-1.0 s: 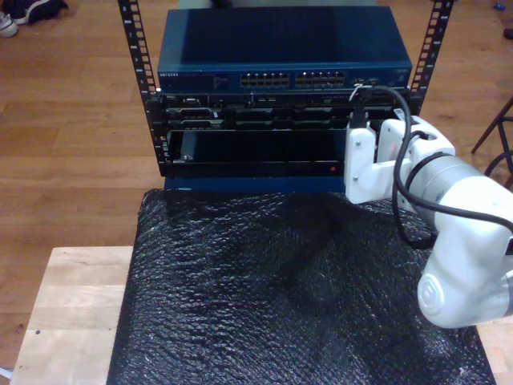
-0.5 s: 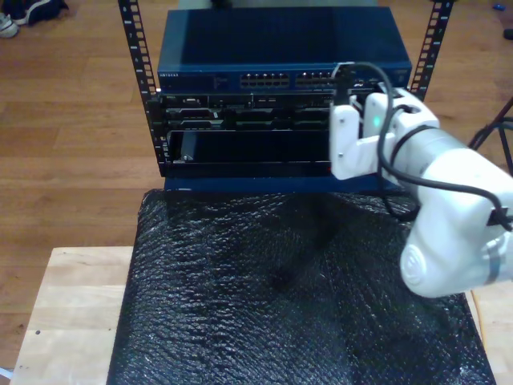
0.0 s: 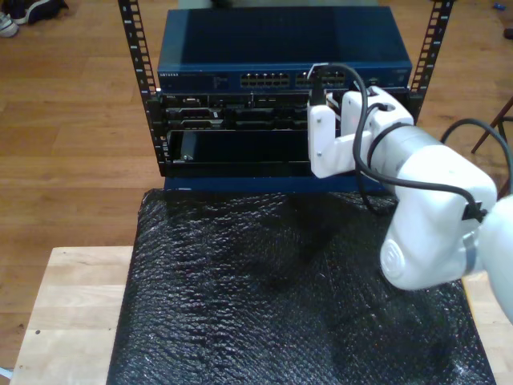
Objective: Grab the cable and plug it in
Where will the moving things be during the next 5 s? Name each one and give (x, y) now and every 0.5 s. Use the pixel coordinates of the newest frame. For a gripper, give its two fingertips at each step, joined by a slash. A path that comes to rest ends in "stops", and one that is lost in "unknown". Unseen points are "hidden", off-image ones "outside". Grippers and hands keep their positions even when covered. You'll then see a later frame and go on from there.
robot's right gripper: (341, 107)/(341, 101) (340, 87)/(340, 81) (354, 86)/(355, 80) (366, 91)/(367, 86) (356, 97)/(358, 92) (354, 93)/(355, 89) (355, 92)/(356, 88) (351, 88)/(352, 84) stops

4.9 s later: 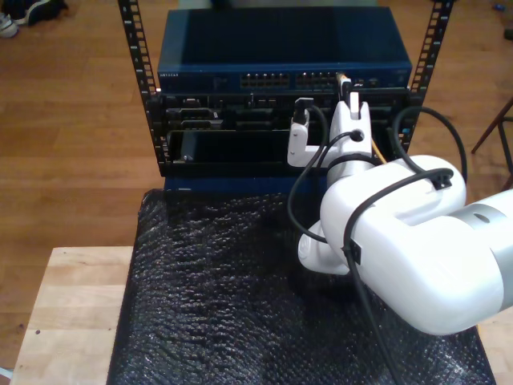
robot's right gripper: (348, 91)/(349, 87) (350, 85)/(351, 81) (355, 83)/(356, 78) (346, 99)/(349, 81) (352, 129)/(355, 101) (420, 150)/(420, 105) outside outside outside outside outside

